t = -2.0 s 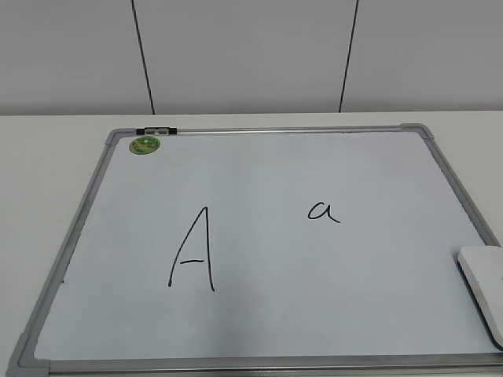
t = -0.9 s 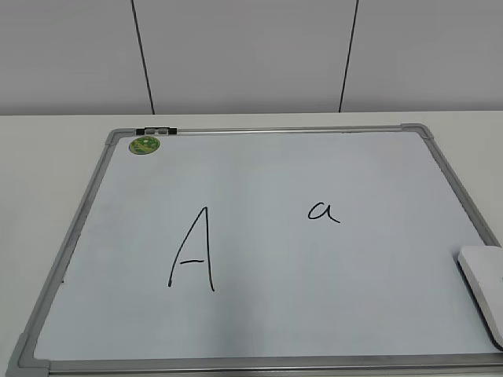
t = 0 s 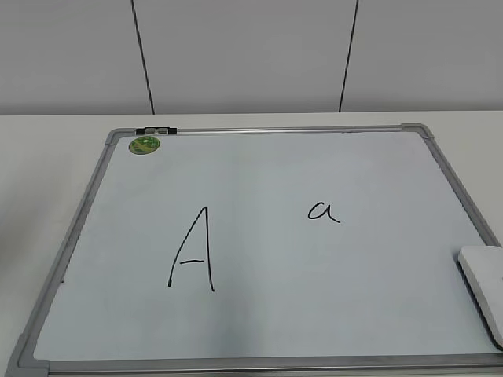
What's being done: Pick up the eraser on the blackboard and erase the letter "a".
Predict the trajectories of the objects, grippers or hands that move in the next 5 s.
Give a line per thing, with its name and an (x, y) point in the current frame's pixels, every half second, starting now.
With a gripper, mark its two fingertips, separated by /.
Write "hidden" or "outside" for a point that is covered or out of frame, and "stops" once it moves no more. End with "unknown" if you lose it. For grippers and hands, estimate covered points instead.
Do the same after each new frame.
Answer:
robot's left gripper: outside outside/(41, 190) (41, 171)/(79, 172) (57, 210)/(92, 211) (64, 216)/(94, 216) (75, 217)/(94, 216) (86, 216)/(91, 216) stops

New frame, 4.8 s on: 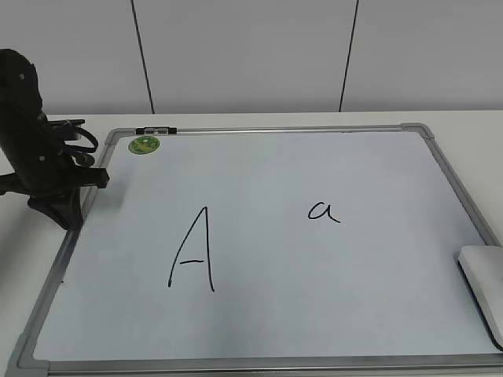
white board eraser: (498, 296) (498, 296) (498, 296) (498, 296) (498, 296) (498, 296) (498, 296) (497, 288) (472, 255) (412, 220) (374, 209)
robot's right gripper: outside outside (477, 289)/outside (479, 295)/outside (479, 290)/outside (473, 300)/outside (474, 301)/outside (475, 300)/outside (457, 251)/(501, 252) (384, 218)/(421, 215) (341, 205)/(374, 202)

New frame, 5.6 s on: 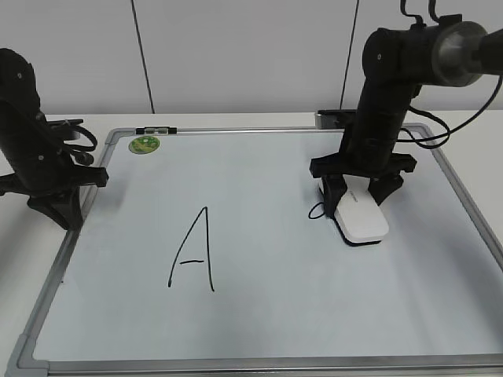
white board eraser: (354, 210) (311, 227) (312, 226) (352, 212) (345, 214) (326, 192) (328, 143) (365, 141) (426, 169) (473, 191) (464, 190)
robot's right gripper: (327, 212)/(360, 210) (286, 231)/(317, 224) (290, 232)/(322, 224) (342, 209)/(375, 207) (332, 213)/(364, 209) (266, 238)/(299, 231) (271, 162)/(307, 156) (355, 126)/(397, 118) (463, 170)/outside (450, 191)/(492, 191) (440, 193)/(478, 194)

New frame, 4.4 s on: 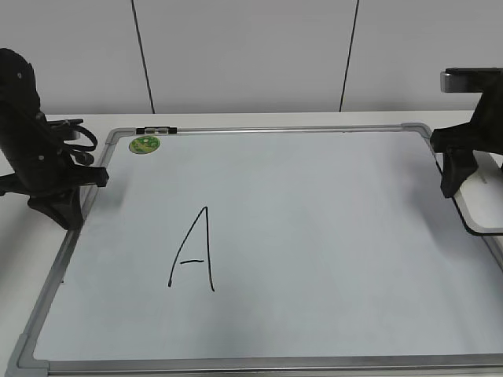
white board eraser: (475, 192) (465, 189) (464, 192) (463, 196) (461, 200) (457, 204) stops
robot's left gripper: (94, 216)/(96, 216) (93, 217)/(95, 216) (93, 217)/(95, 216) (93, 217)/(95, 216) (94, 217)/(96, 216) (94, 217)/(96, 216) (94, 217)/(96, 216) (60, 211)/(102, 211) (28, 164)/(78, 166) outside/(46, 153) outside
robot's right gripper: (452, 192)/(495, 191) (440, 190)/(478, 191) (440, 194)/(478, 195) (438, 194)/(474, 195) (437, 202)/(473, 202) (431, 204)/(471, 206) (426, 182)/(471, 183) (433, 160)/(479, 161) (456, 97)/(501, 101) (474, 53)/outside (501, 97)/outside

